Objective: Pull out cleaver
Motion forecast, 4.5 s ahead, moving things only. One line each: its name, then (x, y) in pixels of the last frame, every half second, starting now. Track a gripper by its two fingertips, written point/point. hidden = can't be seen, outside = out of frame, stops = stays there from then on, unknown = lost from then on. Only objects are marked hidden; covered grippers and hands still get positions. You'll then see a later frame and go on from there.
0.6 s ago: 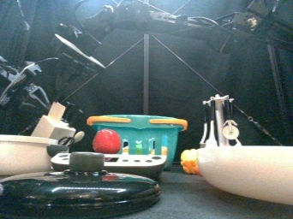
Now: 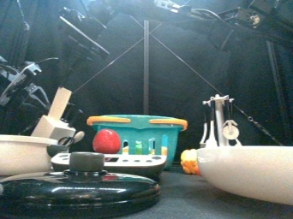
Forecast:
toy cleaver with black handle: (61, 98) (62, 90) (64, 83) (65, 77) (64, 77) (64, 77) (80, 60) (119, 20) (148, 10) (170, 19)
robot's left gripper: (45, 119)/(52, 113) (45, 119)/(52, 113) (45, 119)/(52, 113) (48, 114)/(54, 108) (53, 102)/(59, 96) (54, 100)/(59, 94) stops
robot's right gripper: (62, 66)/(69, 70) (67, 48)/(74, 51) (69, 44)/(75, 48) (69, 44)/(75, 48) (69, 44)/(75, 47) (71, 45)/(74, 47) (101, 18)/(104, 20) outside outside outside

